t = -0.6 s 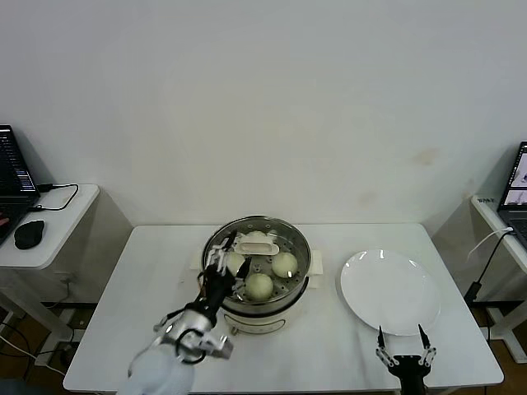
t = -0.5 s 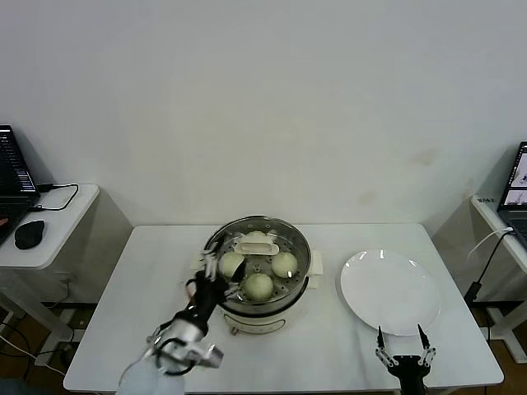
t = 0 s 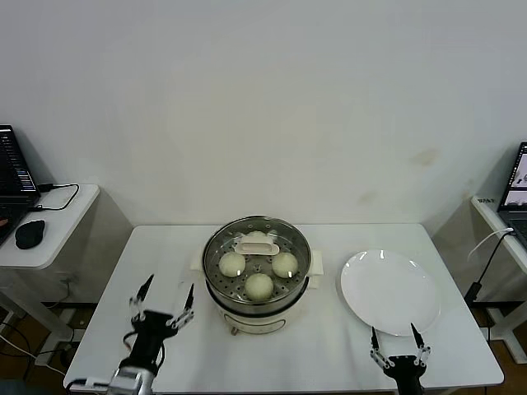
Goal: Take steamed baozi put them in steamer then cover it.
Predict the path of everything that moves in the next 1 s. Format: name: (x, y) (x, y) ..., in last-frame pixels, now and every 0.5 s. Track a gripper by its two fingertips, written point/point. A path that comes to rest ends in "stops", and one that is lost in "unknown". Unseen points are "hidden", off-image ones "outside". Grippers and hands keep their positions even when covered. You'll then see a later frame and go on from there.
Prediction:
robot's left gripper: (156, 272)/(196, 281) (144, 320)/(182, 321) (149, 337)/(186, 338)
robot's right gripper: (411, 327)/(375, 329) (395, 331)/(359, 336) (377, 333)/(342, 340)

